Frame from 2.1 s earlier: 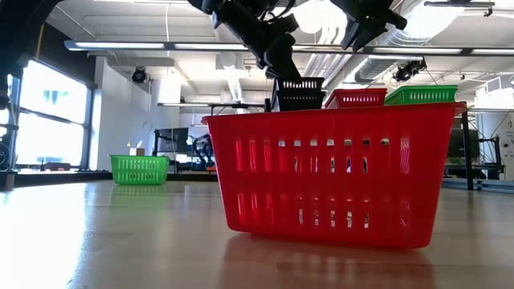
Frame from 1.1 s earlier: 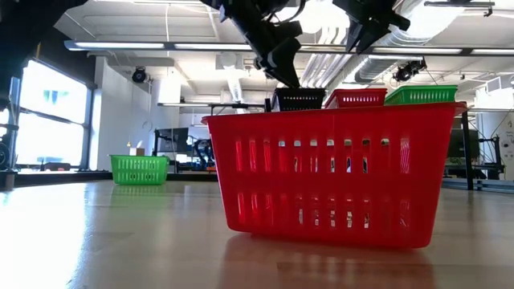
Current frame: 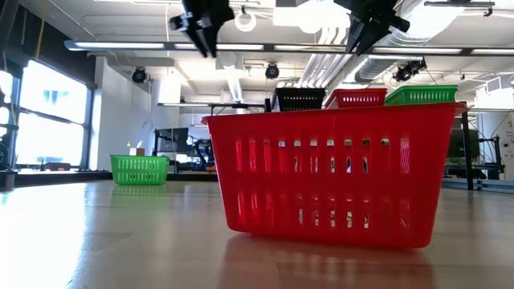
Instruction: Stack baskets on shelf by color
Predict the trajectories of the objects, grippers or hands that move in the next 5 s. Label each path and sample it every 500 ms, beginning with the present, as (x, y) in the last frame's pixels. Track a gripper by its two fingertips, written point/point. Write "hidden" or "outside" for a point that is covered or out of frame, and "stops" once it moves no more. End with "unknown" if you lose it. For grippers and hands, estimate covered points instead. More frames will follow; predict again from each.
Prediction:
green plastic basket: (140, 169) (140, 169) (140, 169) (140, 169) (140, 169) (139, 169) (146, 152) (165, 108) (184, 65) (186, 39) (185, 60)
robot's left gripper: (209, 55)/(217, 56) (162, 90)/(169, 94) (130, 123)/(139, 127) (114, 142)/(125, 148) (113, 157)/(126, 162) (107, 167)/(116, 170) (118, 166)/(119, 166) (137, 134)/(137, 134) (168, 84)/(168, 84) (169, 50)/(169, 50) (165, 69)/(165, 69)
robot's right gripper: (348, 53)/(355, 56) (347, 53)/(355, 56) (347, 53)/(354, 56) (347, 53)/(354, 56) (347, 53)/(354, 56) (346, 53)/(353, 56) (343, 51)/(349, 55) (318, 16)/(320, 23) outside outside outside

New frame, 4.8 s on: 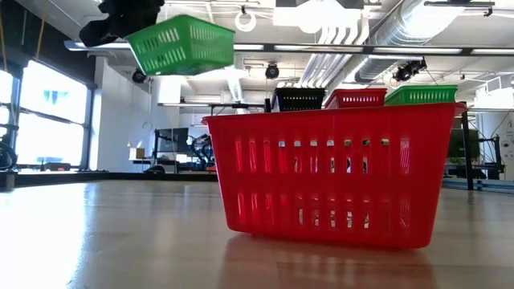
green plastic basket: (181, 47) (191, 81) (201, 82) (211, 82) (223, 83) (236, 83) (238, 84) (255, 95) (278, 83) (307, 49) (346, 24)
robot's left gripper: (161, 61)/(161, 61) (170, 84)/(170, 84) (181, 94)/(181, 94) (193, 90)/(193, 90) (202, 86)/(202, 86) (213, 81)/(213, 81) (216, 81)/(216, 80) (212, 83)/(223, 73) (213, 82)/(223, 72) (211, 56)/(219, 45) (206, 46)/(214, 36)
robot's right gripper: outside outside (215, 20)/(214, 25) (216, 53)/(217, 55) (230, 71)/(231, 73) (235, 77)/(236, 80) (239, 80)/(240, 81) (255, 91)/(255, 91) (275, 82)/(275, 82) (302, 25)/(302, 25) (353, 5)/(353, 5)

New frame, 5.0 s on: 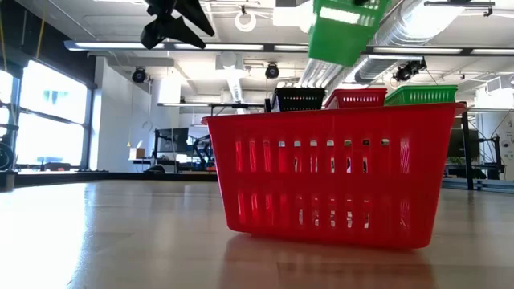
green plastic basket: (346, 24) (392, 22) (412, 35) (415, 60) (414, 73) (412, 81) (412, 83) (414, 85) (417, 92) (418, 98) (418, 99)
robot's right gripper: (353, 5)/(353, 5) (403, 14)/(403, 14) (426, 28)/(426, 28) (434, 54)/(434, 54) (424, 68)/(424, 68) (425, 76)/(425, 76) (424, 81)/(424, 81) (423, 80)/(423, 80) (424, 81)/(421, 80) (429, 71)/(427, 71) (428, 77)/(426, 78)

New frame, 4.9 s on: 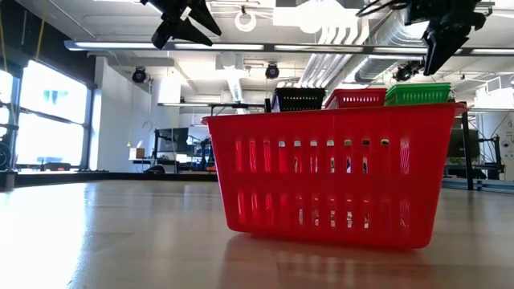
robot's left gripper: (213, 44)/(221, 36) (213, 44)/(221, 36) (213, 44)/(220, 36) (190, 67)/(198, 62) (168, 81)/(175, 78) (164, 83)/(171, 78) (153, 86)/(160, 82) (153, 86)/(160, 82) (150, 87)/(156, 83) (148, 88)/(153, 84) (143, 89)/(148, 86)
robot's right gripper: (430, 74)/(427, 74) (431, 91)/(429, 91) (435, 88)/(434, 87) (420, 57)/(420, 58) (382, 23)/(383, 30) outside outside outside outside outside (316, 108)/(322, 123)

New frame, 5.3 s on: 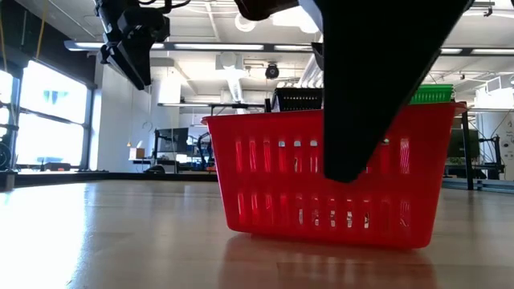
red plastic basket: (332, 174) (336, 109) (340, 44) (363, 31) (376, 43) (361, 54) (355, 71) (355, 82) (356, 84) (356, 88) (356, 93)
robot's right gripper: (345, 166)/(348, 171) (348, 100)/(348, 101) (357, 27)/(357, 27) (370, 23)/(370, 23) (390, 36)/(390, 36) (372, 52)/(372, 52) (364, 76)/(364, 76) (367, 82)/(367, 82) (368, 82)/(367, 82) (364, 73)/(362, 73) (364, 68)/(363, 69)

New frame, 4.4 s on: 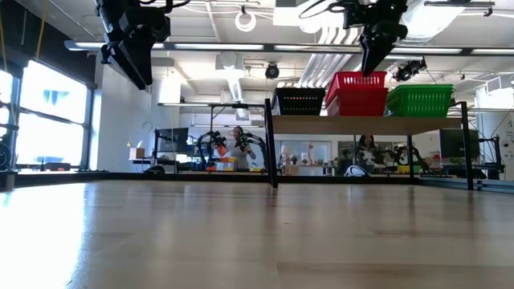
red plastic basket: (356, 88) (356, 92) (356, 97) stops
robot's left gripper: (144, 89)/(149, 85) (144, 89)/(149, 85) (149, 86)/(153, 82) (152, 84)/(153, 75) (130, 83)/(126, 72) (128, 77)/(121, 66) (129, 84)/(122, 73) stops
robot's right gripper: (365, 78)/(364, 78) (364, 68)/(363, 68) (362, 67)/(362, 68) (342, 51)/(343, 53) (302, 12)/(305, 17) outside outside outside/(389, 6) (396, 40)/(394, 46) (404, 69)/(402, 75) (403, 96)/(401, 101)

